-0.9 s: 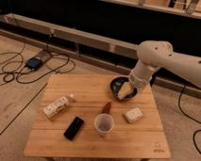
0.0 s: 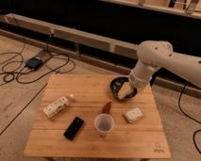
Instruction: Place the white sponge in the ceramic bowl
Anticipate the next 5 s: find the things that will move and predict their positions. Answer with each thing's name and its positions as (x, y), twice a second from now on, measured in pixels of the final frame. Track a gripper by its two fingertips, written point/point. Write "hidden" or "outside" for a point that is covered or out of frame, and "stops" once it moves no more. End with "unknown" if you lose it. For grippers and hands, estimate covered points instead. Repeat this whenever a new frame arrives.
robot's right gripper: (120, 99)/(137, 94) (120, 99)/(137, 94) (120, 99)/(137, 94) (120, 99)/(137, 94) (125, 100)/(142, 96) (130, 104)/(148, 102) (131, 112)/(150, 113) (127, 114)/(146, 115) (127, 111)/(145, 113) (128, 112)/(146, 114) (131, 113)/(144, 115)

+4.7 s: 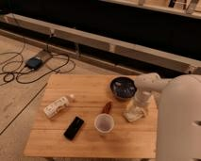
white sponge: (133, 115) (134, 114) (133, 114) (132, 114) (132, 110) (133, 101) (132, 93) (130, 89) (130, 88) stops
robot's right gripper: (128, 112)/(146, 115) (133, 114)/(141, 115) (137, 113)/(138, 113) (137, 112)/(138, 113) (138, 109)/(139, 109) (139, 99)/(141, 99) (138, 89)/(139, 89) (134, 87)/(139, 88) (127, 83)/(141, 86) (125, 81)/(139, 84) (126, 79)/(140, 82)

